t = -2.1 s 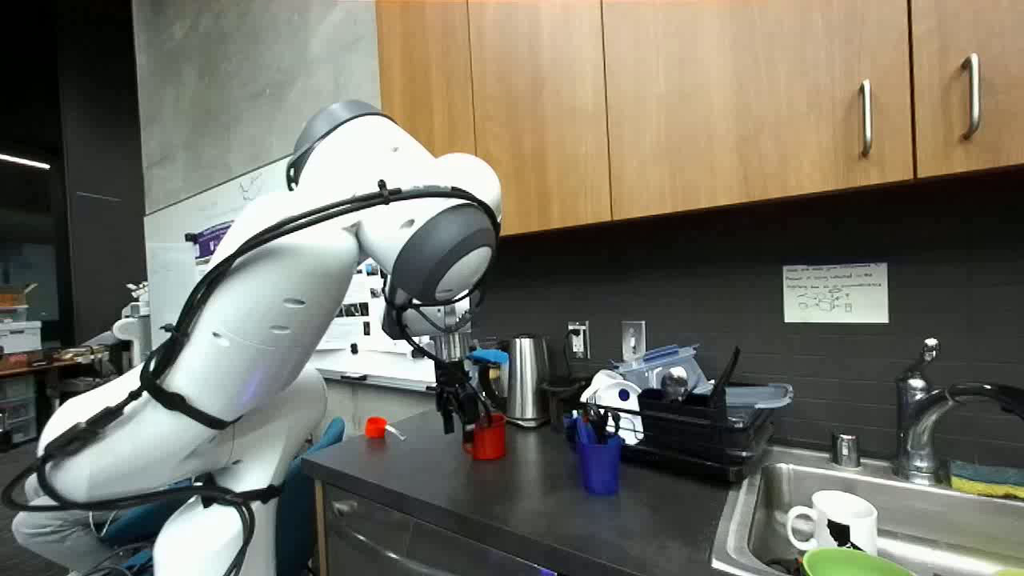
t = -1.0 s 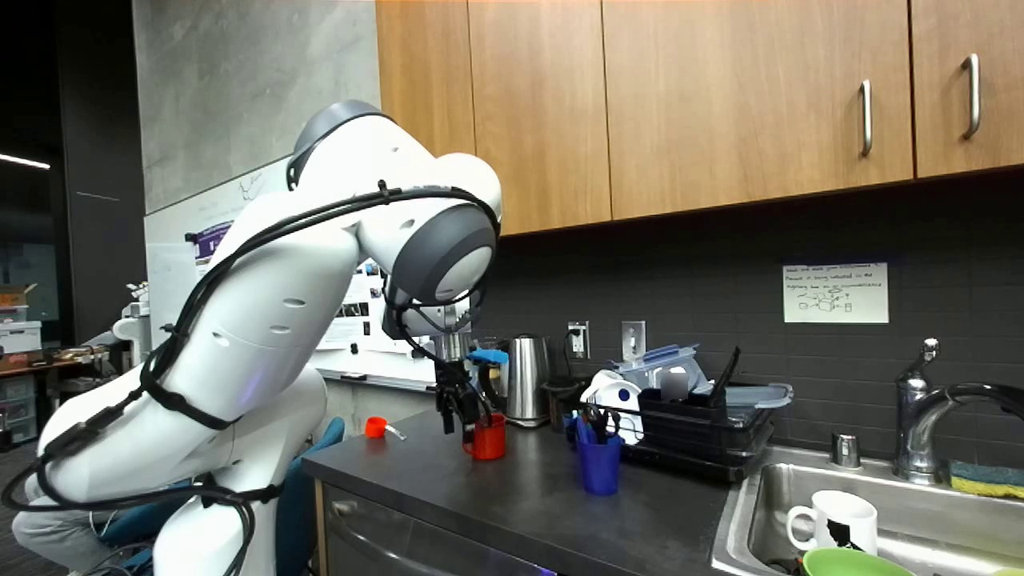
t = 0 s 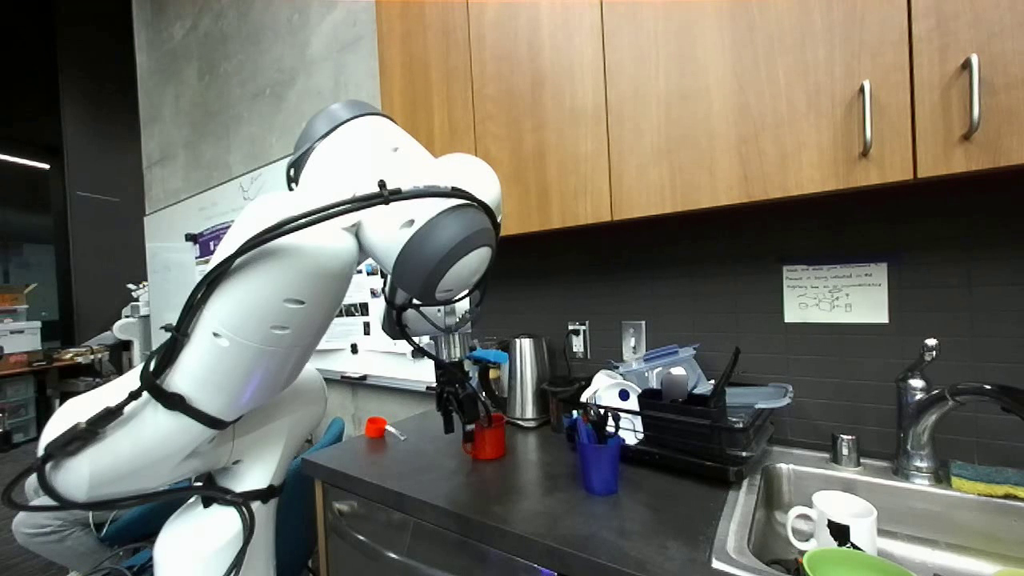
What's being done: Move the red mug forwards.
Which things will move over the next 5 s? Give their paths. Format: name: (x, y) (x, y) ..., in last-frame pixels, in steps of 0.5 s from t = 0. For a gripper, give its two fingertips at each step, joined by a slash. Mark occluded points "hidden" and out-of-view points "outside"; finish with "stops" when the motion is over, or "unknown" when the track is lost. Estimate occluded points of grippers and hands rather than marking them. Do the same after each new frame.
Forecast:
gripper: (452, 434)/(470, 443) (452, 434)/(470, 443) (452, 430)/(472, 439) (455, 419)/(480, 425) (452, 415)/(480, 419) (451, 415)/(479, 420) (442, 415)/(473, 420) (436, 414)/(469, 416) (435, 420)/(469, 419) (447, 414)/(480, 411) (453, 422)/(486, 419)

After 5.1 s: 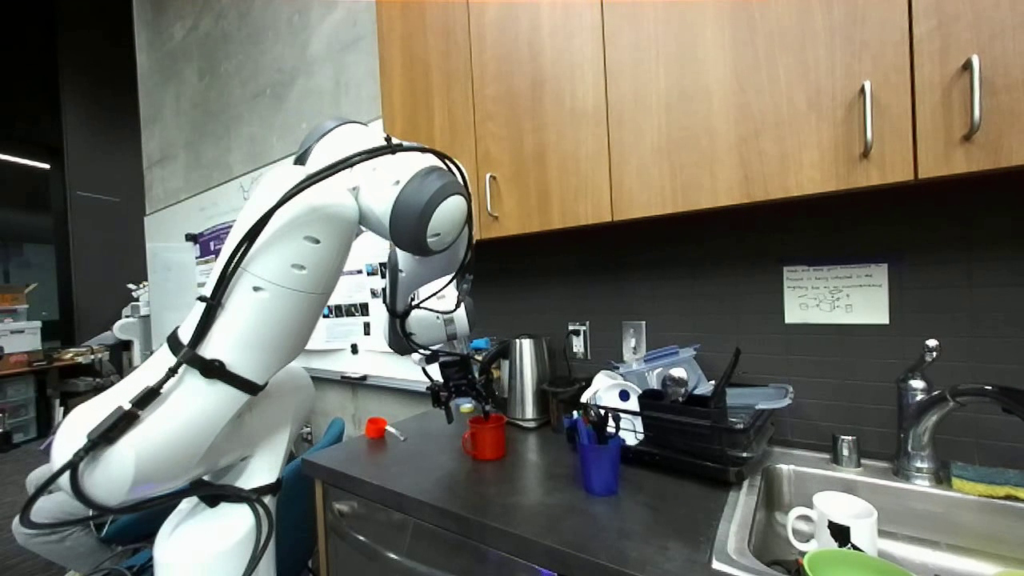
red mug: (485, 437) (485, 437) (486, 435) (483, 432) (463, 429) (438, 435) (421, 439) (416, 443) (418, 447) stops
gripper: (454, 422)/(487, 419) (460, 428)/(491, 427) (471, 433)/(483, 433) (473, 427)/(476, 427) (454, 422)/(457, 422) (425, 429)/(428, 429) (410, 432)/(413, 432) (403, 434)/(411, 434) (392, 434)/(419, 433) (408, 412)/(442, 410) (434, 394)/(467, 390)

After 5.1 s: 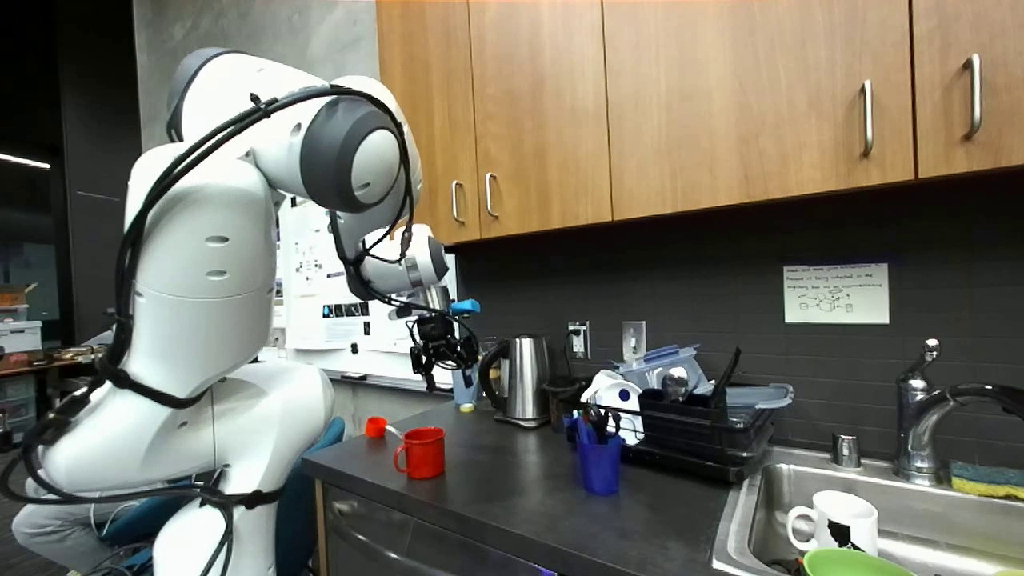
gripper: (436, 392)/(470, 388) (450, 390)/(484, 387) (474, 400)/(508, 395) (503, 404)/(539, 398) (535, 403)/(570, 398) (552, 404)/(588, 401) (554, 404)/(590, 403) (522, 400)/(558, 397) (480, 407)/(517, 404) (428, 427)/(468, 425) (409, 429)/(449, 428)

